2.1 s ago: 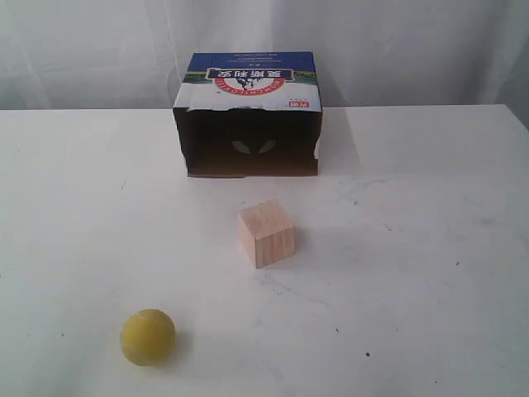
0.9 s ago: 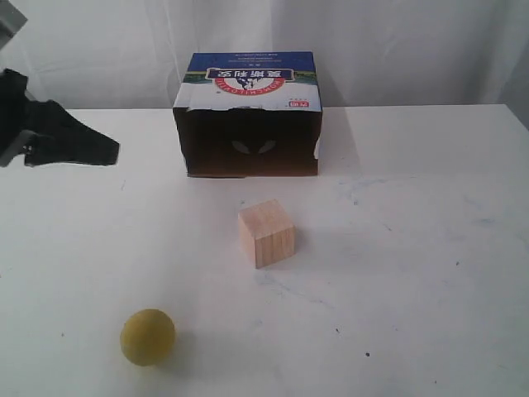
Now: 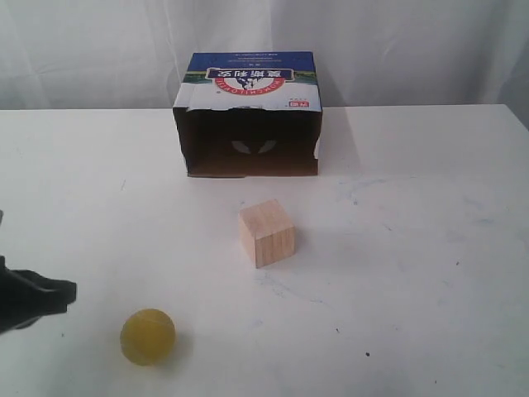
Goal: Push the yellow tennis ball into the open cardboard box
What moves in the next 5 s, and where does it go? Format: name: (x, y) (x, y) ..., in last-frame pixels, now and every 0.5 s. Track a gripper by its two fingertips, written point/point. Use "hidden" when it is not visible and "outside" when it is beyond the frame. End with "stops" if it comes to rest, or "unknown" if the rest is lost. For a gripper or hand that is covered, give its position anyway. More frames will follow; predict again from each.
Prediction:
yellow tennis ball: (148, 337) (148, 337) (148, 337) (148, 336) (156, 313) (158, 274) (161, 251) (162, 242) (157, 240) (160, 241) (163, 232)
robot's left gripper: (74, 295)/(77, 294) (40, 223)/(43, 222) (152, 291)/(154, 291) (160, 307)/(162, 308) (179, 284)/(181, 285) (180, 205)/(182, 206) (177, 220)/(179, 221) (180, 173)/(182, 173) (155, 200)/(157, 200) (166, 224)/(168, 224) (179, 207)/(181, 207)

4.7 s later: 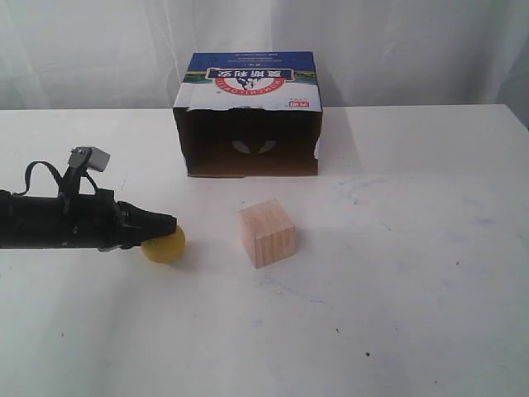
yellow tennis ball: (163, 241) (164, 227) (168, 214) (175, 207) (188, 207) (202, 201) (219, 193) (234, 187) (250, 181) (273, 170) (307, 182)
robot's left gripper: (175, 228)/(176, 228) (181, 189)/(182, 189) (148, 188)/(150, 188) (172, 185)/(174, 185) (157, 157)/(158, 157) (173, 215)/(174, 215) (207, 234)/(208, 235) (231, 208)/(232, 208) (247, 205)/(248, 205) (252, 179)/(253, 179) (252, 202)/(252, 202)

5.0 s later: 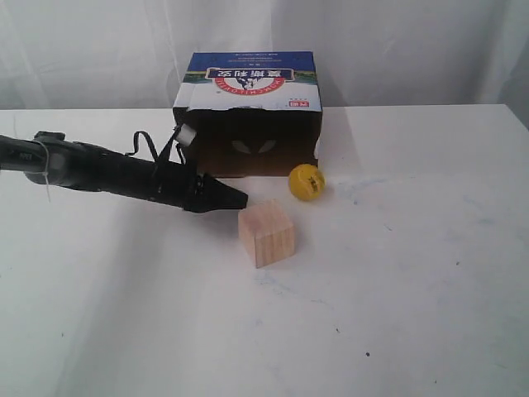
yellow tennis ball: (307, 182) (329, 189) (318, 179) (298, 172) (276, 171) (272, 155) (272, 135) (268, 119) (264, 110) stops
robot's left gripper: (252, 202)/(252, 202) (140, 172)/(141, 172) (3, 172)/(6, 172) outside outside outside outside outside outside outside outside
robot's right gripper: outside outside (509, 183)/(509, 183) (340, 183)/(340, 183) (272, 180)/(272, 180) (264, 142)/(264, 142) (250, 138)/(250, 138) (310, 177)/(310, 177) outside outside outside

